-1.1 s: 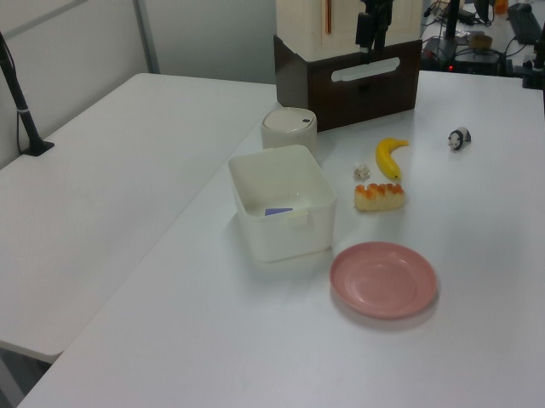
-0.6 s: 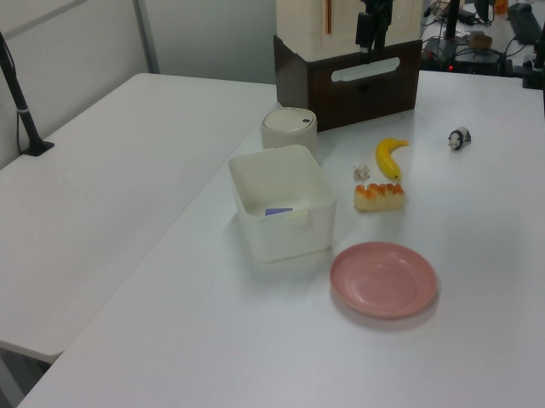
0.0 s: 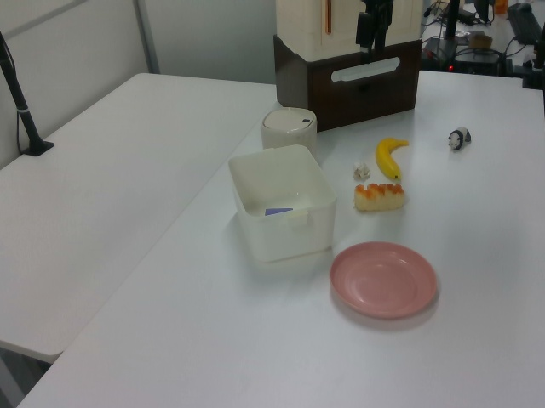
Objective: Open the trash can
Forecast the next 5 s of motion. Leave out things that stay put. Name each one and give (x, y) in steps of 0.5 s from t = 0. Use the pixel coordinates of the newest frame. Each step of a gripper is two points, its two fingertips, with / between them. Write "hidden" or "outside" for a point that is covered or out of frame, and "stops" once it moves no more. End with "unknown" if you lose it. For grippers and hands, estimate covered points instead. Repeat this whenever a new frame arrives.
gripper: (378, 50)/(365, 64) (379, 50)/(365, 63) (379, 50)/(366, 63) (379, 50)/(366, 63) (379, 50)/(366, 63) (379, 50)/(366, 64) (381, 56)/(371, 69) (364, 65)/(362, 68) (331, 66)/(330, 66) (312, 103)/(312, 103) (303, 105)/(303, 106)

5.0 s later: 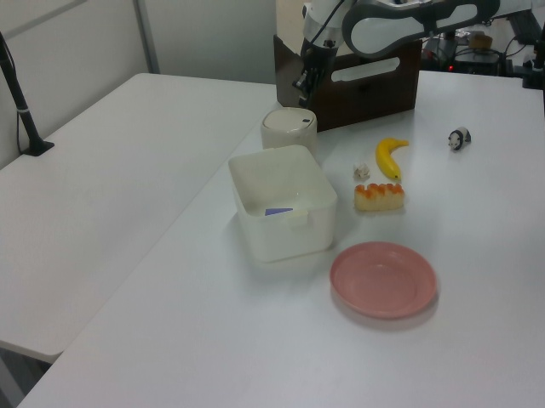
gripper: (303, 106)/(303, 106) (303, 110)/(303, 110) (304, 115)/(304, 115) (305, 115)/(305, 115) (304, 119)/(304, 120) (304, 114)/(304, 114) (316, 80)/(316, 81) (345, 73)/(345, 73) (366, 65)/(365, 65) (372, 59)/(360, 67) (376, 49)/(360, 59)

